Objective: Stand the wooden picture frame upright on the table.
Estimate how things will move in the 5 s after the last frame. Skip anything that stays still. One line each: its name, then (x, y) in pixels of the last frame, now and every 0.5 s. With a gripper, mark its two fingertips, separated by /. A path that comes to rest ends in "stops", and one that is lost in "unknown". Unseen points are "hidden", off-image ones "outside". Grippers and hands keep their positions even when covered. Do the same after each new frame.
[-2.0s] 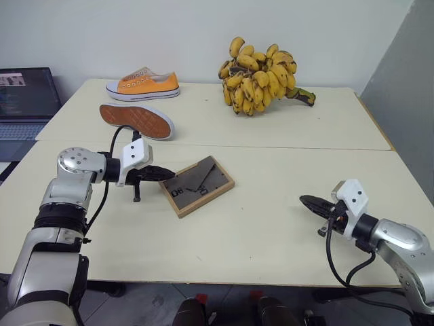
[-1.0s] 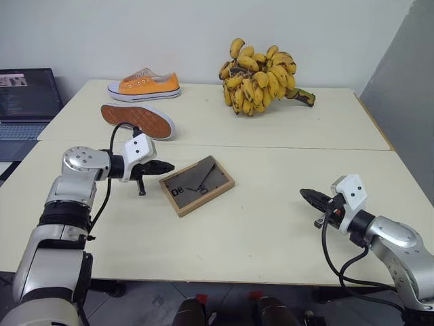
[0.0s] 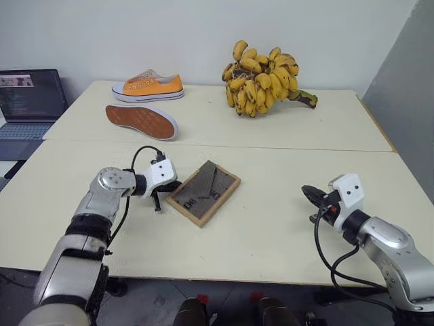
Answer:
wooden picture frame: (204, 193) (217, 202) (229, 205) (245, 204) (254, 204) stops
left gripper: (182, 183)/(180, 185) (193, 205)/(191, 207) (204, 211)/(202, 213) (217, 206)/(215, 208) (216, 201)/(215, 203) (221, 199)/(220, 200) (228, 205)/(226, 207) (230, 205)/(227, 207) (233, 205)/(229, 207) stops
right gripper: (302, 187)/(303, 190) (295, 190)/(296, 192) (284, 188)/(286, 190) (281, 187)/(283, 189) (290, 188)/(291, 190) (303, 197)/(304, 199) (299, 199)/(300, 201) (287, 198)/(288, 200) (275, 197)/(277, 199) stops

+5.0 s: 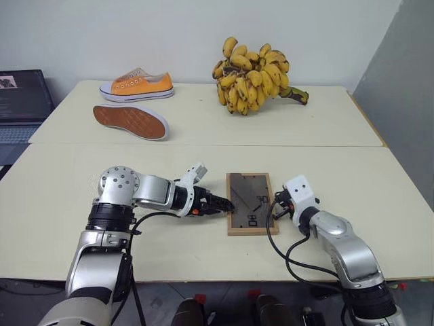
wooden picture frame: (252, 204) (248, 204) (249, 204) (251, 204) (253, 204) (250, 203) (247, 202) (244, 202) (247, 199) (251, 197) (254, 194)
left gripper: (235, 206)/(231, 209) (237, 211)/(232, 213) (232, 213)/(228, 215) (235, 215)/(230, 216) (237, 217)/(233, 218) (239, 216)/(234, 217) (239, 214)/(235, 216) (239, 212)/(235, 214) (240, 208)/(236, 210) (240, 203)/(237, 205) (241, 200)/(238, 202)
right gripper: (275, 194)/(276, 196) (273, 193)/(274, 196) (288, 199)/(290, 201) (294, 201)/(295, 203) (299, 203)/(300, 205) (290, 203)/(291, 205) (279, 204)/(280, 206) (268, 204)/(269, 206) (275, 201)/(277, 203) (284, 197)/(286, 199) (291, 194)/(292, 196)

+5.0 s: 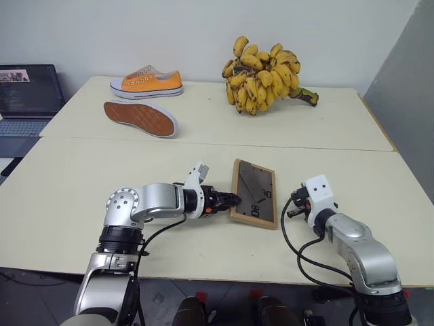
wooden picture frame: (254, 194) (254, 166) (254, 138) (263, 118) (269, 111) (275, 104) (269, 102) (269, 105) (272, 149) (262, 145) (265, 145)
left gripper: (241, 200)/(238, 202) (239, 174)/(237, 176) (237, 148)/(235, 151) (242, 132)/(240, 134) (246, 126)/(244, 129) (250, 121)/(248, 124) (247, 118)/(245, 121) (248, 119)/(246, 122) (249, 153)/(246, 155) (240, 150)/(238, 152) (242, 151)/(240, 153)
right gripper: (291, 194)/(292, 196) (303, 168)/(305, 171) (316, 142)/(317, 145) (308, 103)/(310, 106) (290, 99)/(292, 103) (273, 96)/(274, 100) (288, 103)/(290, 106) (317, 123)/(319, 127) (325, 122)/(313, 141) (315, 135)/(304, 150) (309, 134)/(300, 149)

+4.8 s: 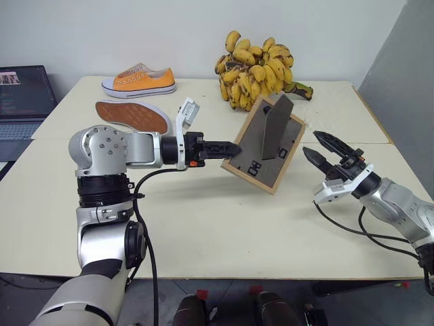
wooden picture frame: (263, 144) (267, 147) (269, 147) (269, 149) (268, 150) (259, 150) (239, 151) (225, 155) (221, 165) (221, 173) (221, 175)
left gripper: (241, 149)/(239, 151) (242, 152)/(240, 154) (244, 153)/(241, 154) (245, 149)/(241, 152) (246, 146)/(241, 150) (227, 142)/(220, 142) (193, 155)/(182, 146) (173, 162)/(159, 146) (179, 159)/(166, 143) (180, 159)/(168, 144) (196, 174)/(186, 155)
right gripper: (313, 132)/(302, 147) (302, 136)/(296, 152) (300, 135)/(297, 148) (299, 136)/(296, 148) (298, 136)/(295, 148) (283, 144)/(283, 152) (252, 167)/(256, 166) (230, 185)/(237, 177) (227, 195)/(234, 189) (227, 203)/(236, 192) (257, 214)/(264, 200)

